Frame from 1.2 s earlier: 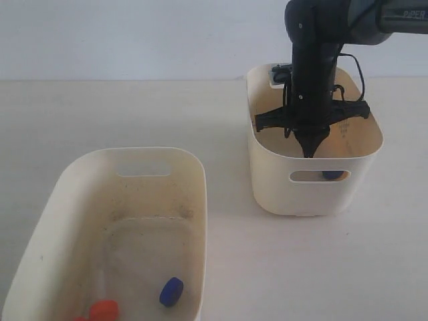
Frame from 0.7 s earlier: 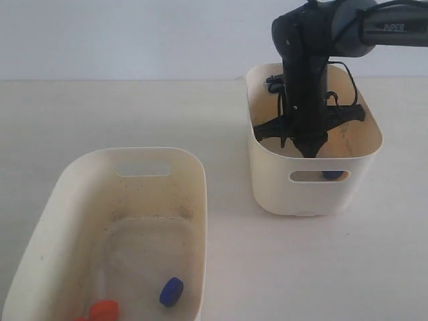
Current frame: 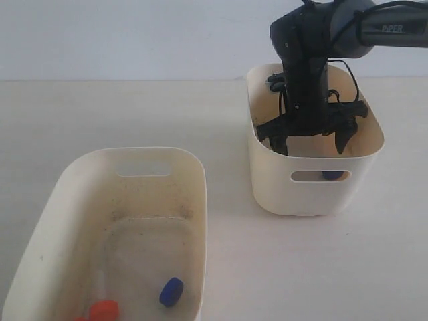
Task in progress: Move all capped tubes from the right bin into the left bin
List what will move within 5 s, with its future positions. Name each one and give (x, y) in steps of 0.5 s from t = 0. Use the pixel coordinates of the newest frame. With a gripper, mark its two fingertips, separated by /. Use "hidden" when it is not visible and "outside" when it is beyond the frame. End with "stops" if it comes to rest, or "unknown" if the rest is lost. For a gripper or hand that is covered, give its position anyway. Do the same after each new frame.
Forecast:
clear tube with blue cap: (313, 173) (313, 173) hidden hidden hidden (151, 178) (145, 228) (148, 224) (150, 222) stops
clear tube with blue cap: (148, 274) (148, 274) (148, 274) (148, 274) (148, 274) (148, 274) (148, 274) (153, 273) (160, 265) (167, 255) (167, 255)
robot's right gripper: (290, 161)/(337, 150) (292, 170)/(341, 158) (293, 179)/(317, 176) (289, 178)/(313, 174) (282, 86)/(310, 85) (123, 197)/(163, 174) (123, 246)/(162, 217) (138, 227)/(138, 227) (139, 227)/(139, 227) (139, 227)/(139, 226) (128, 197)/(128, 197)

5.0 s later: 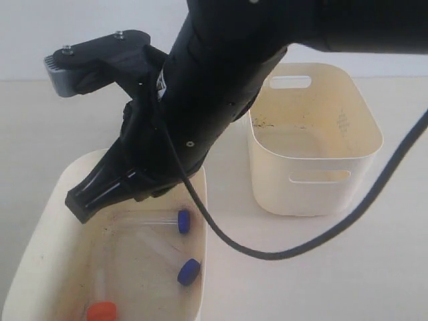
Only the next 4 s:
robot's right gripper: (128, 197)/(128, 197) (133, 79)/(133, 79) outside outside outside outside outside stops

